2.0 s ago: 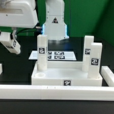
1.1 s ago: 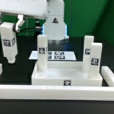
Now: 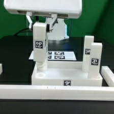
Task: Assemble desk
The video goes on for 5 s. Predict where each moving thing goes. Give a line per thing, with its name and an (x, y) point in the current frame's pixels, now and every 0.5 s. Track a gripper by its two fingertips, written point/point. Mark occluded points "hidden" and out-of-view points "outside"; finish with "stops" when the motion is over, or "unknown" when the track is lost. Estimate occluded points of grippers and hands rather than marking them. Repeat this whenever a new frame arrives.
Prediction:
white desk leg: (40, 45) (40, 49) (41, 52) (41, 56) (40, 57) (40, 57) stops
gripper: (34, 31)/(45, 32) (36, 35)/(47, 36) (36, 40)/(47, 41) (36, 43)/(47, 45) (36, 45)/(46, 47) (32, 44)/(51, 47) (28, 38)/(51, 42) (27, 36)/(51, 39) (31, 43)/(54, 44) (29, 47)/(51, 47) (34, 47)/(45, 47)

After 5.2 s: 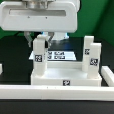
white desk leg: (39, 57) (40, 57) (44, 57) (46, 58) (46, 58) (46, 58) (46, 58) (45, 58) (45, 58) (47, 59) (48, 59)
white desk top with attached legs: (66, 72) (68, 73) (72, 74) (73, 73) (73, 73) (73, 73) (73, 73) (72, 73) (72, 73) (73, 72) (73, 72)
gripper: (34, 47)/(45, 47) (36, 47)/(45, 48) (40, 46)/(45, 49) (44, 47)/(47, 50) (38, 46)/(53, 50) (35, 47)/(57, 49) (33, 48)/(56, 48) (39, 48)/(50, 48) (40, 48)/(49, 49) (43, 48)/(49, 51) (46, 48)/(48, 51)

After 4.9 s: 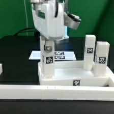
gripper: (45, 48)/(48, 51) (45, 47)/(49, 52) (41, 48)/(58, 52) (38, 49)/(61, 50) (38, 49)/(59, 49) (43, 49)/(53, 49) (41, 49)/(50, 50) (44, 49)/(50, 51) (45, 49)/(49, 52) (40, 48)/(55, 53) (38, 49)/(60, 51)

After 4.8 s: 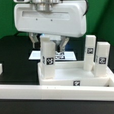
white desk top with attached legs: (73, 72) (73, 72) (73, 72) (73, 73) (75, 74) stops
gripper: (39, 49)/(59, 52) (38, 49)/(62, 50) (38, 50)/(61, 49) (44, 50)/(54, 50) (42, 50)/(51, 51) (46, 50)/(51, 52) (45, 49)/(51, 53) (40, 49)/(59, 52) (38, 50)/(62, 52) (38, 51)/(59, 51) (43, 51)/(54, 51)

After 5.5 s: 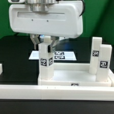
gripper: (40, 50)/(50, 52) (41, 51)/(47, 53) (43, 50)/(46, 53) (41, 50)/(52, 55) (37, 51)/(58, 53) (36, 52)/(60, 53) (39, 53)/(54, 53) (41, 53)/(51, 53) (40, 53)/(50, 54) (42, 52)/(48, 54) (41, 52)/(43, 55)

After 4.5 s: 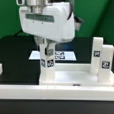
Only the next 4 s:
white desk leg: (48, 62) (47, 62) (46, 62) (45, 63) (45, 63) (45, 63) (44, 62) (42, 62) (41, 62)
white desk top with attached legs: (76, 75) (75, 76) (74, 76) (74, 76) (74, 76) (74, 76) (72, 76) (71, 75) (70, 75)
gripper: (42, 52)/(48, 54) (41, 52)/(43, 55) (39, 50)/(52, 56) (37, 52)/(59, 54) (34, 52)/(58, 52) (34, 53)/(53, 52) (38, 53)/(48, 52) (35, 52)/(45, 53) (37, 51)/(46, 52)

